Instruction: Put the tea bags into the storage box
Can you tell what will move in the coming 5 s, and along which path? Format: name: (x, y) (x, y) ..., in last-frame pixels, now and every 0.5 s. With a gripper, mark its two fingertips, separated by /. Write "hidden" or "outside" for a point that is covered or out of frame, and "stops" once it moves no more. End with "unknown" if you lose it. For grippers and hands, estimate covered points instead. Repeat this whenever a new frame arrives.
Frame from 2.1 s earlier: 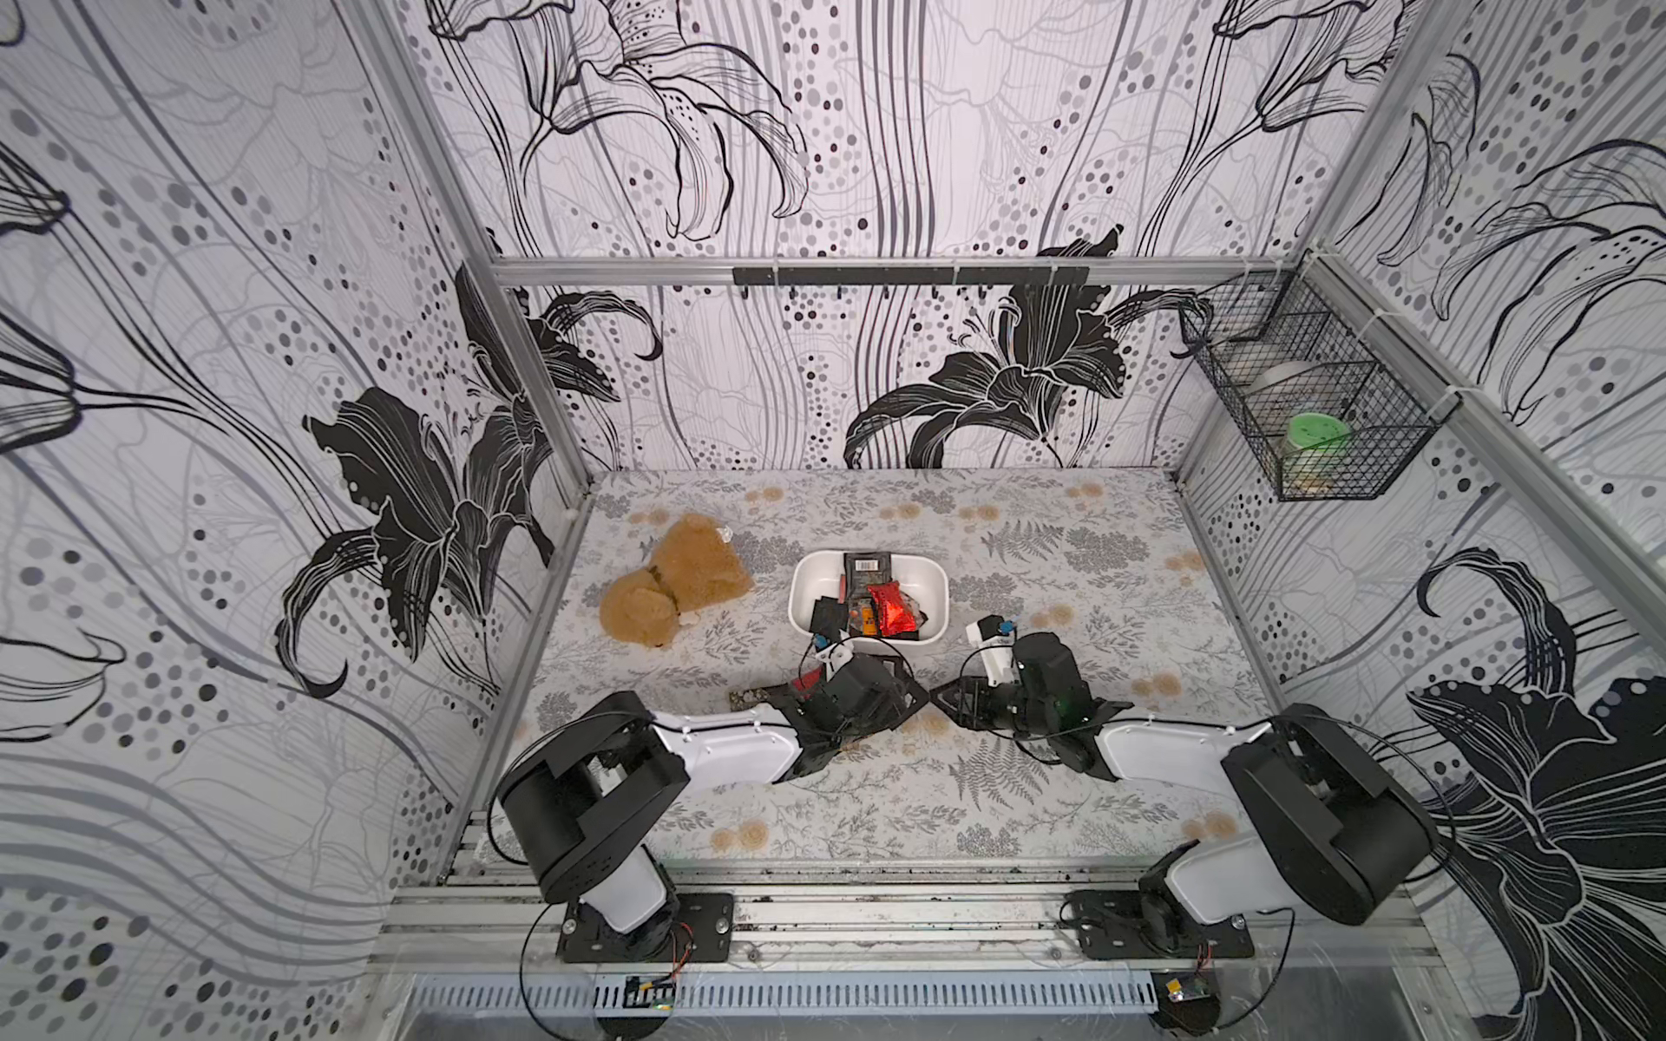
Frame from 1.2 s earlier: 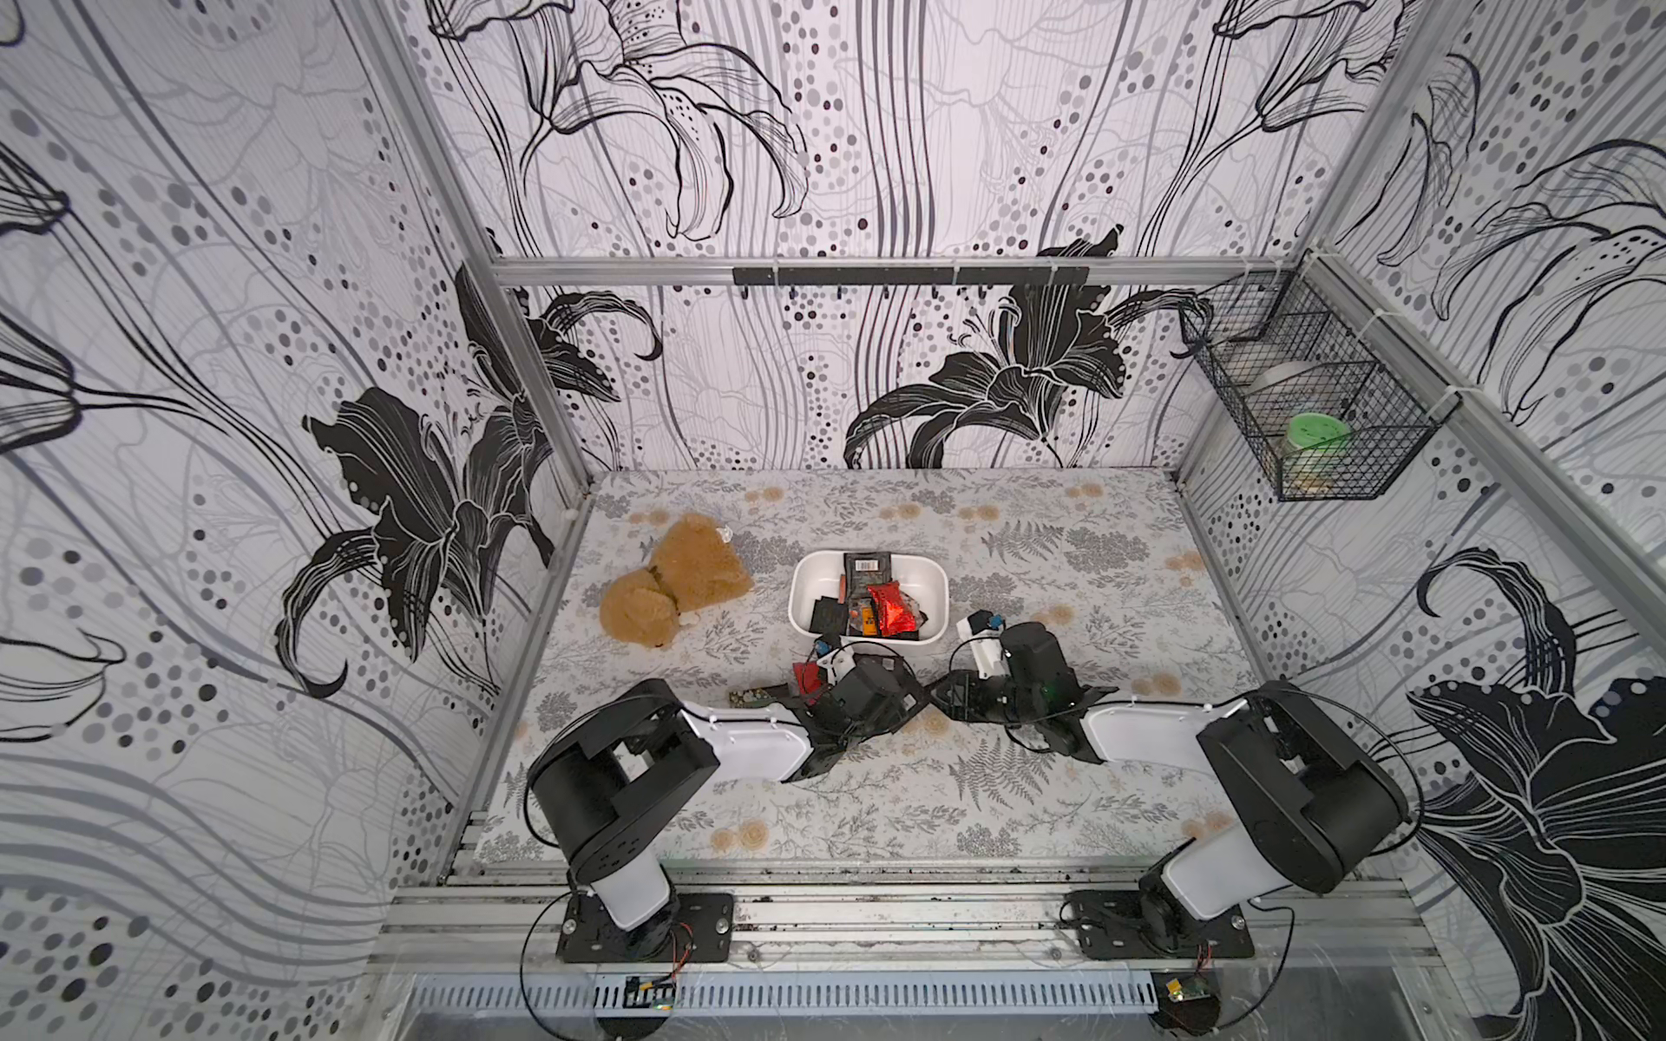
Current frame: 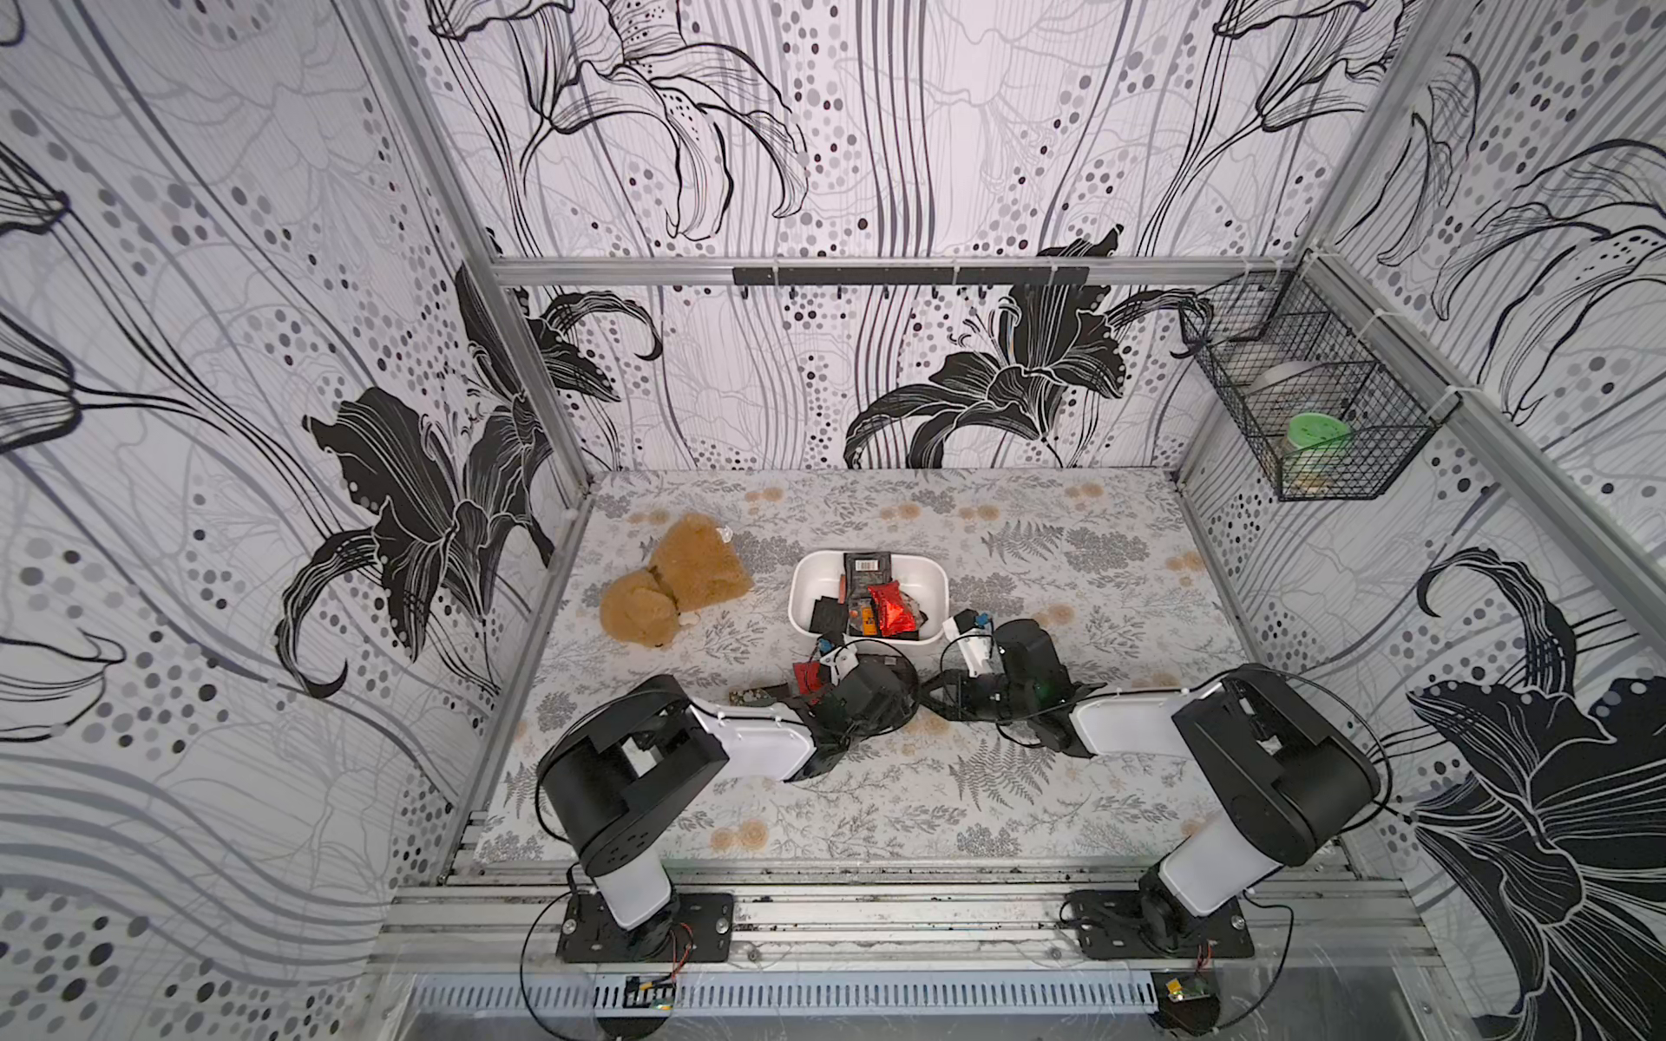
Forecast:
black tea bag: (893, 679) (893, 679) (916, 684) (945, 663) (914, 604) (854, 604) (841, 614) stops
robot's left gripper: (875, 701)/(902, 688) (876, 701)/(903, 688) (875, 698)/(907, 682) (835, 688)/(884, 668) (760, 706)/(810, 674) (748, 711)/(799, 678) (801, 706)/(843, 682) (867, 701)/(893, 678) (894, 703)/(909, 681) (894, 694)/(907, 673) (893, 682)/(904, 664)
robot's right gripper: (912, 694)/(919, 694) (912, 702)/(920, 703) (925, 699)/(926, 699) (973, 694)/(974, 694) (917, 591)/(917, 591) (895, 584)/(919, 586) (932, 646)/(954, 642) (915, 662)/(932, 658) (935, 654)/(952, 650) stops

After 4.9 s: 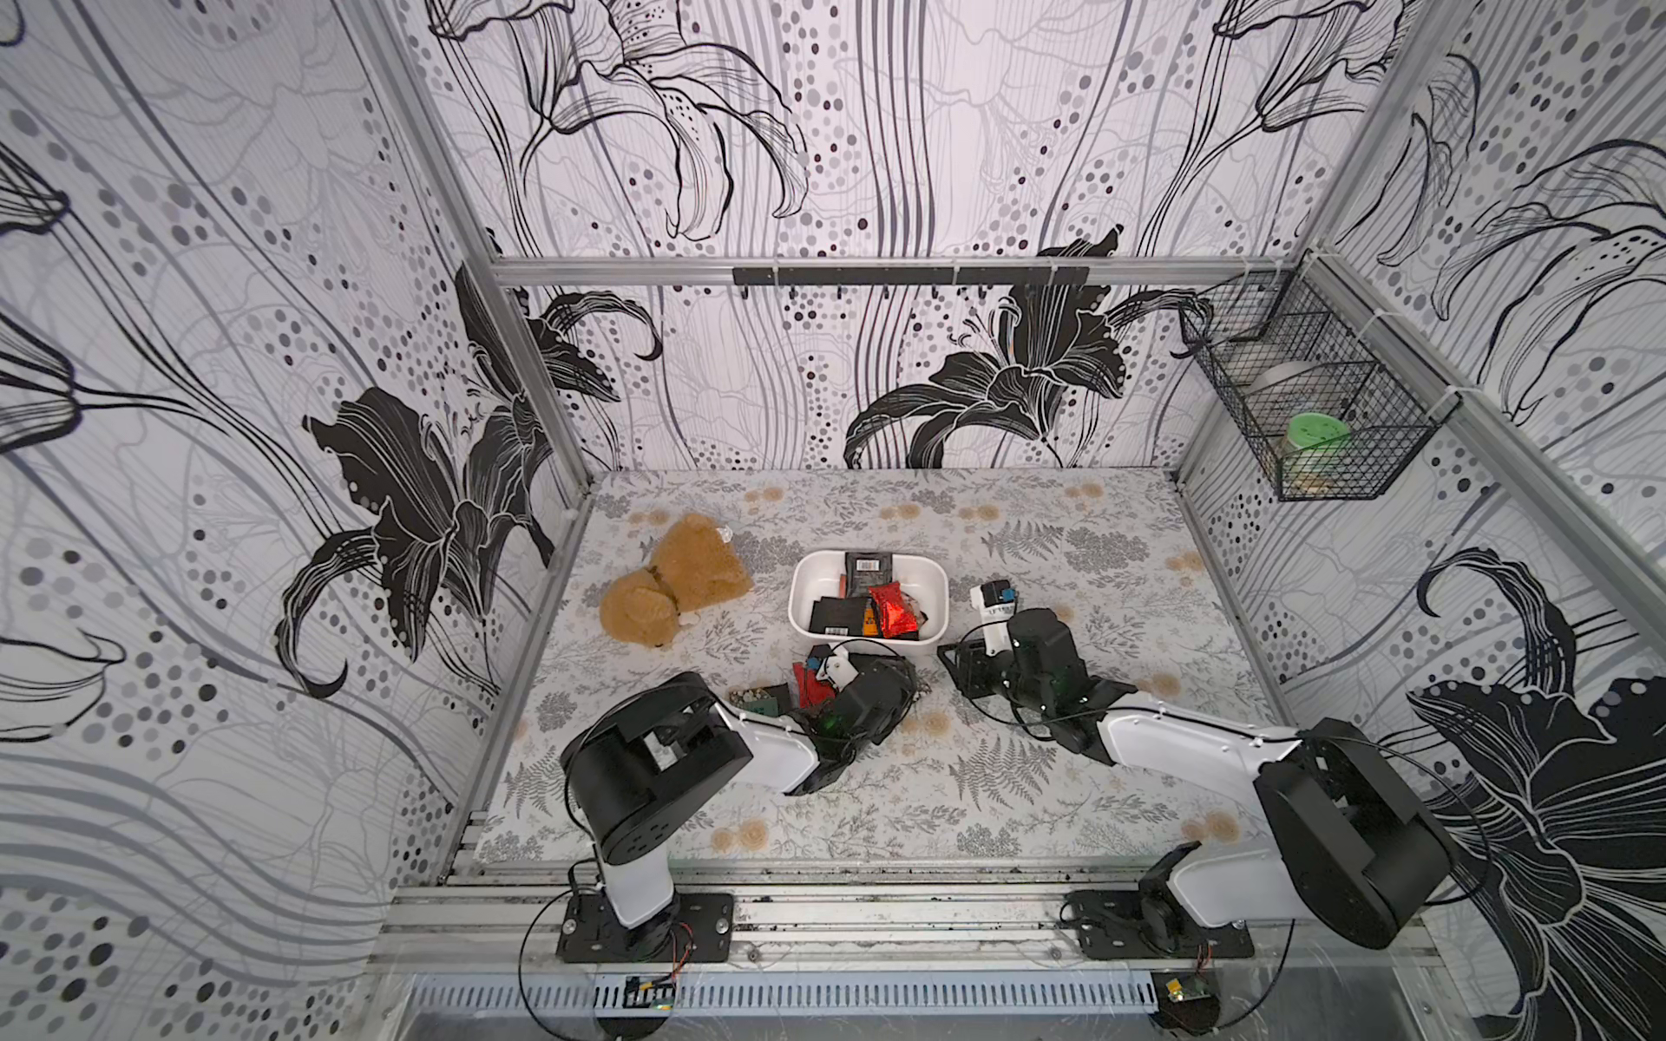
black tea bag: (877, 671) (877, 671) (880, 671) (903, 668) (889, 642) (847, 605) (836, 612) stops
robot's left gripper: (895, 683)/(907, 664) (887, 678)/(895, 664) (888, 680)/(888, 680) (920, 695)/(920, 695) (894, 612)/(894, 612) (851, 586)/(858, 580) (801, 604)/(835, 575) (795, 681)/(820, 662) (804, 691)/(823, 676) (815, 680)/(833, 665) (821, 679)/(835, 667)
robot's right gripper: (938, 651)/(955, 648) (939, 650)/(956, 647) (939, 650)/(956, 647) (941, 648)/(958, 646) (968, 641)/(987, 639) (946, 654)/(965, 651) (909, 672)/(926, 665) (882, 680)/(896, 674) (877, 685)/(889, 680) stops

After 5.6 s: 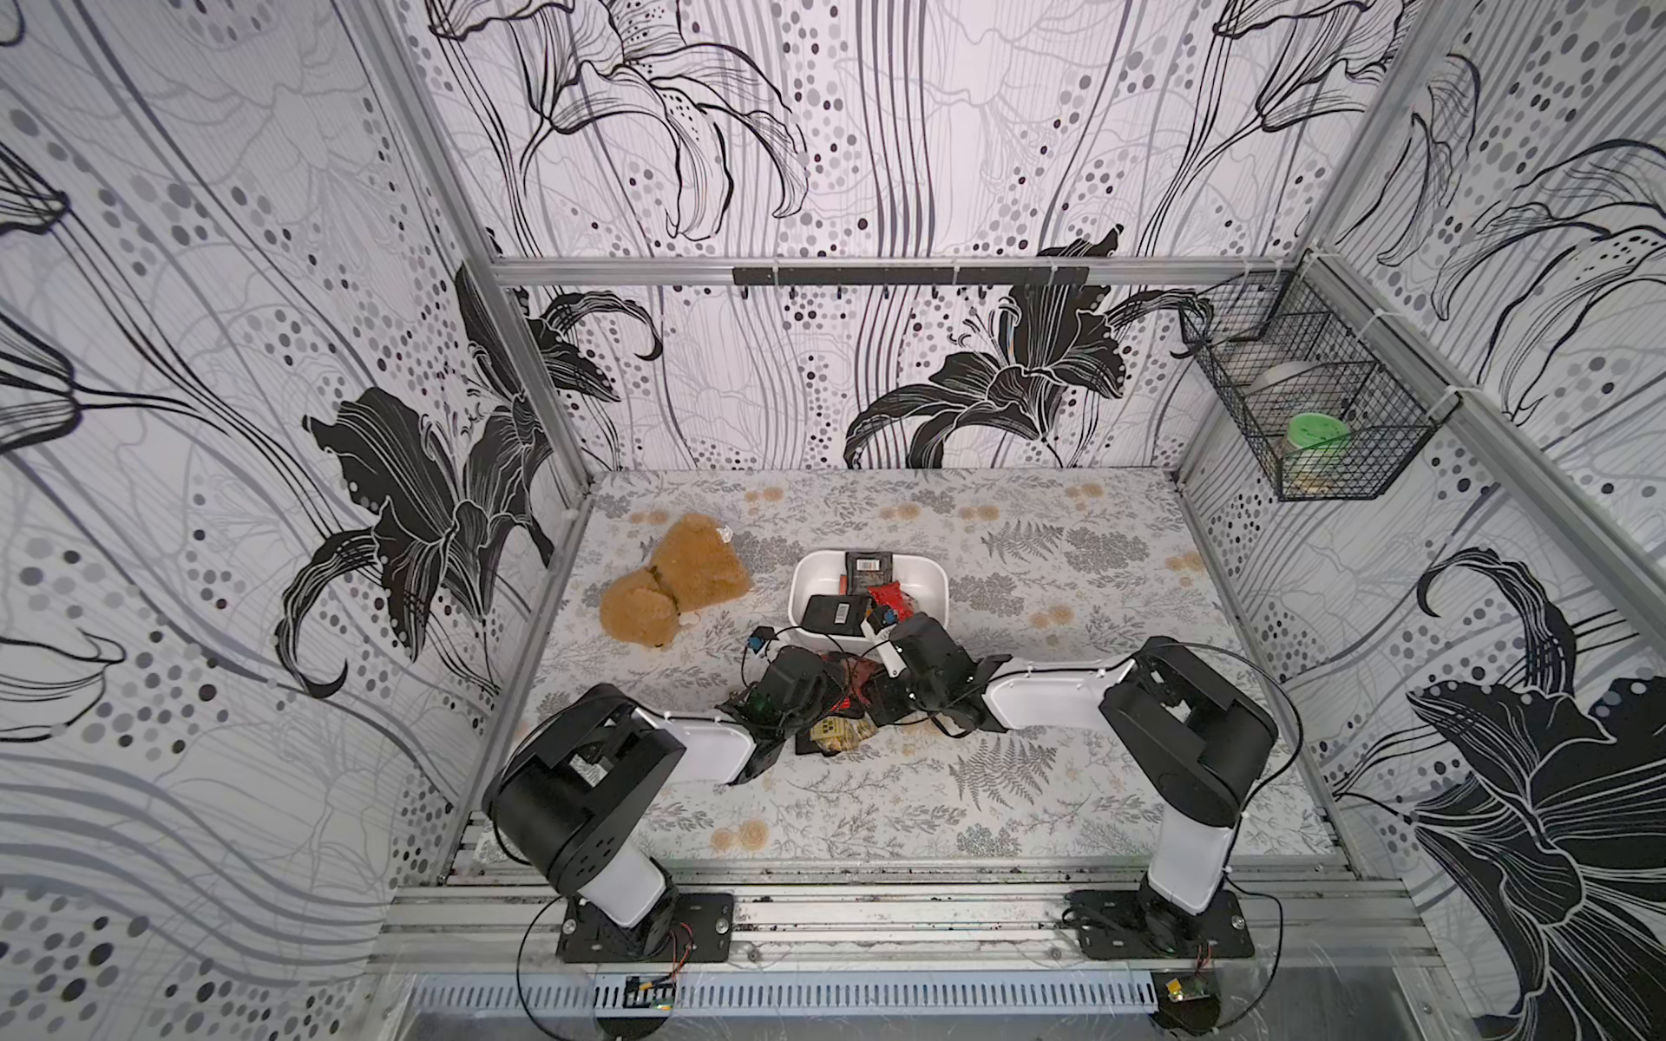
dark tea bag with pinkish-red label: (854, 677) (849, 674) (845, 672) (856, 620) stops
robot's left gripper: (836, 674)/(842, 669) (838, 674)/(838, 674) (838, 673)/(838, 673) (849, 591)/(850, 591) (831, 575)/(843, 567) (770, 613)/(803, 588) (777, 696)/(807, 673) (803, 694)/(825, 678) (813, 690)/(833, 675) (819, 689)/(835, 676) (826, 687)/(832, 682)
robot's right gripper: (863, 690)/(875, 684) (869, 686)/(880, 681) (906, 660)/(921, 655) (929, 652)/(945, 648) (914, 655)/(932, 650) (883, 677)/(896, 670) (845, 688)/(858, 680) stops

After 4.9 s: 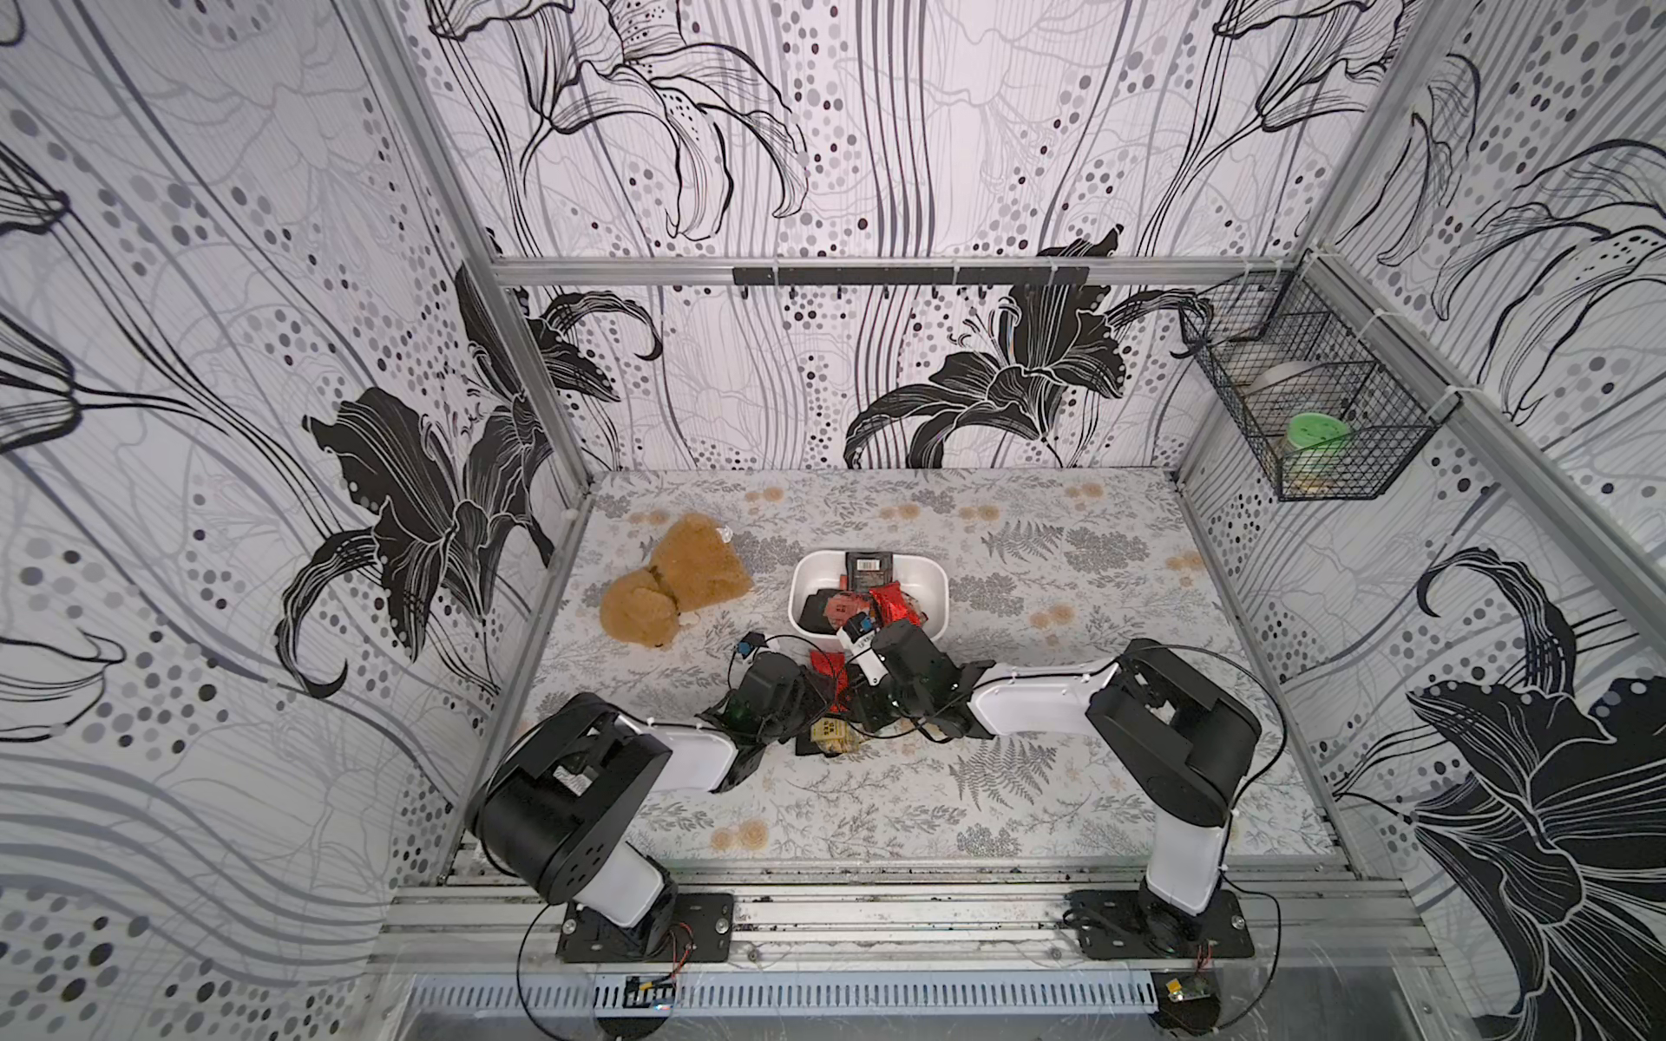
bright red tea bag: (828, 679) (813, 673) (811, 619) (854, 600) (869, 606) stops
robot's left gripper: (825, 689)/(833, 682) (824, 684)/(826, 682) (802, 625)/(803, 625) (854, 567)/(855, 567) (810, 577)/(845, 561) (786, 649)/(818, 630) (781, 702)/(807, 683) (807, 701)/(828, 685) (813, 694)/(832, 679) (813, 696)/(832, 682) (832, 691)/(840, 684)
robot's right gripper: (840, 698)/(852, 691) (846, 694)/(858, 687) (906, 666)/(922, 661) (946, 650)/(968, 649) (937, 644)/(988, 643) (928, 637)/(979, 631) (865, 669)/(901, 652) (857, 678)/(872, 670) stops

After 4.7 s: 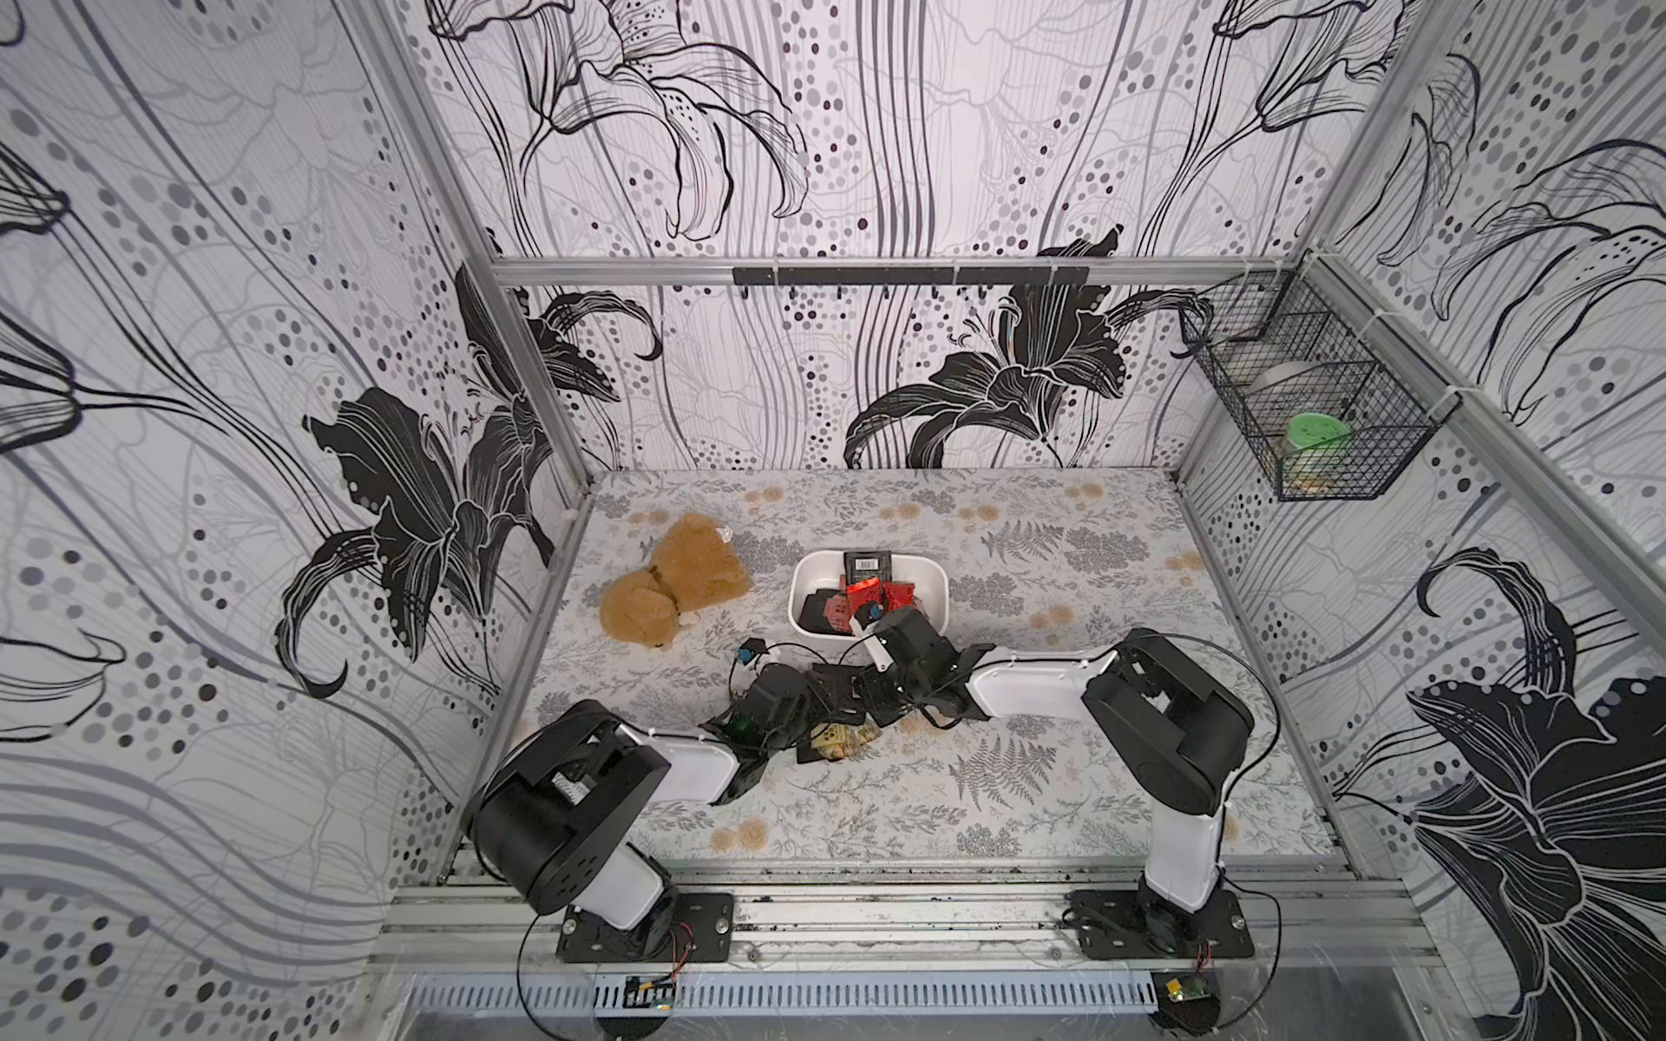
black tea bag: (843, 687) (838, 687) (820, 684) (810, 629) (843, 595) (835, 602) stops
robot's left gripper: (820, 695)/(836, 683) (834, 690)/(836, 689) (814, 684)/(815, 683) (805, 620)/(806, 620) (854, 575)/(860, 572) (766, 596)/(809, 573) (771, 693)/(803, 674) (783, 698)/(811, 682) (788, 697)/(814, 681) (803, 695)/(822, 682) (811, 689)/(826, 679)
robot's right gripper: (856, 686)/(870, 679) (855, 687)/(869, 680) (876, 675)/(894, 666) (898, 658)/(927, 648) (914, 651)/(941, 645) (892, 664)/(917, 657) (839, 689)/(861, 675) (847, 696)/(859, 688) stops

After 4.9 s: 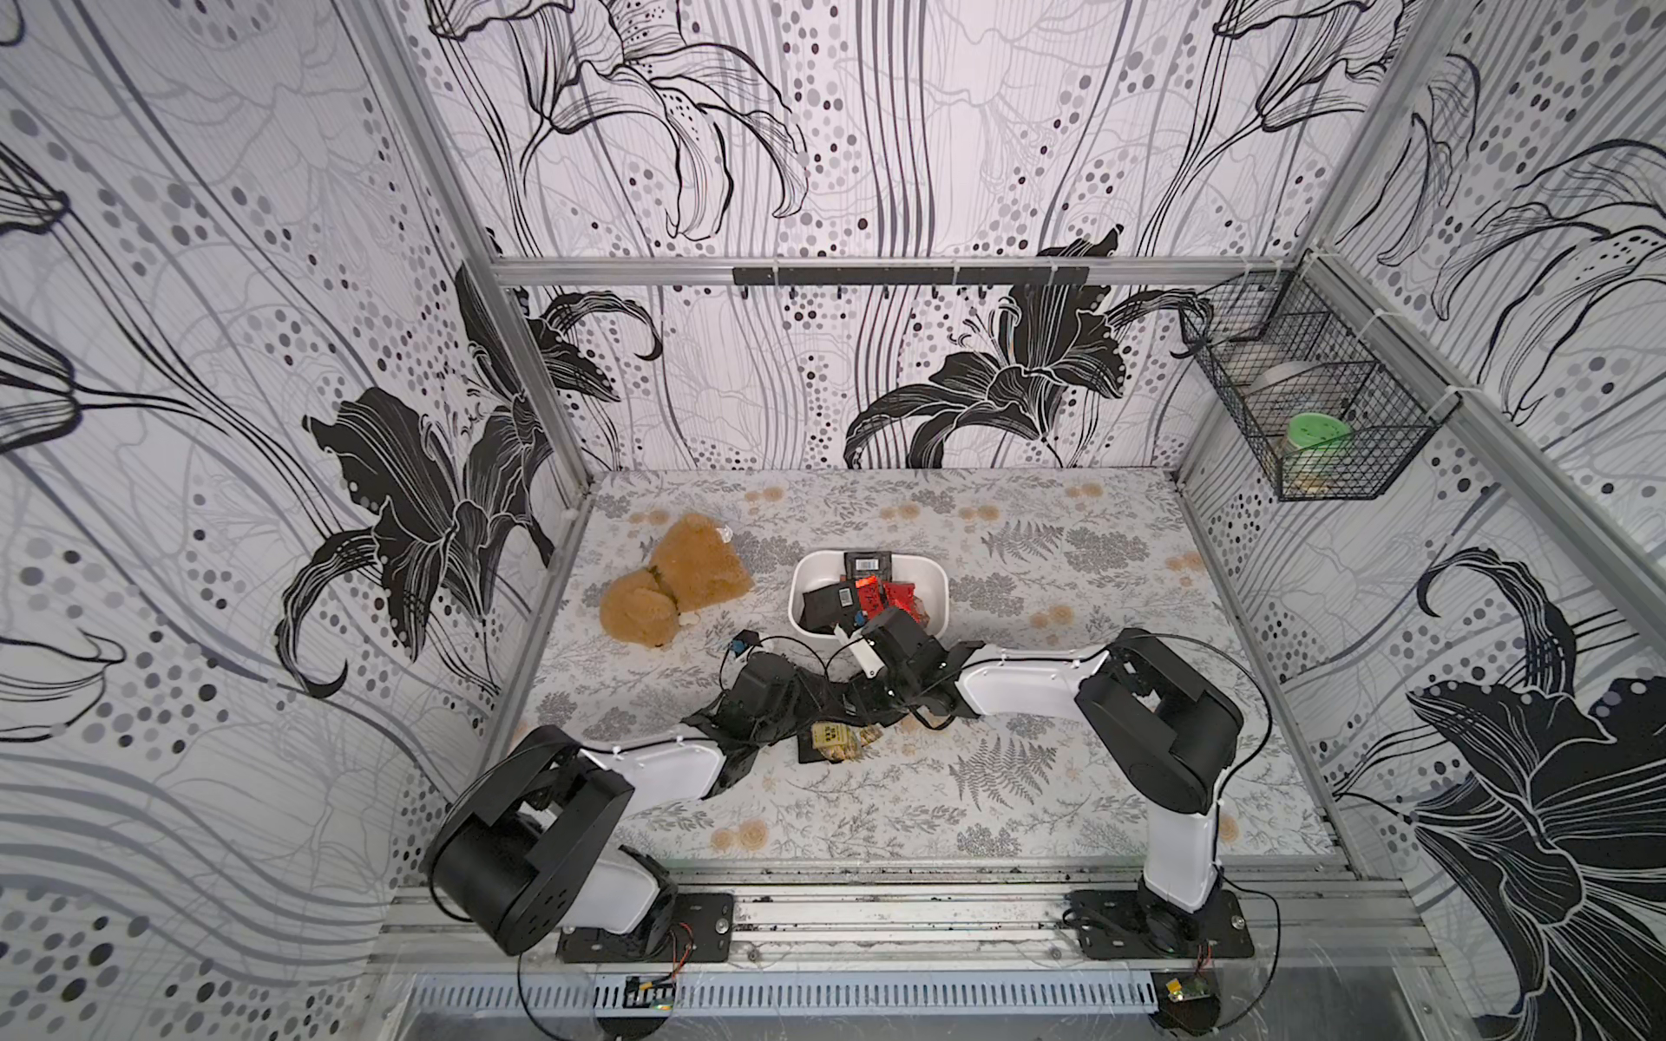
black tea bag: (828, 703) (828, 700) (826, 691) (825, 649) (854, 585) (854, 609) stops
robot's left gripper: (810, 692)/(826, 681) (813, 694)/(828, 683) (828, 697)/(831, 696) (810, 639)/(812, 638) (859, 566)/(862, 565) (768, 594)/(820, 567) (774, 716)/(811, 699) (782, 749)/(812, 732) (795, 752)/(824, 735) (803, 752)/(823, 737) (809, 743)/(824, 731)
robot's right gripper: (848, 695)/(856, 690) (847, 695)/(855, 690) (847, 694)/(855, 689) (890, 666)/(910, 658) (922, 649)/(948, 642) (908, 656)/(932, 648) (852, 690)/(868, 680) (846, 718)/(857, 709) stops

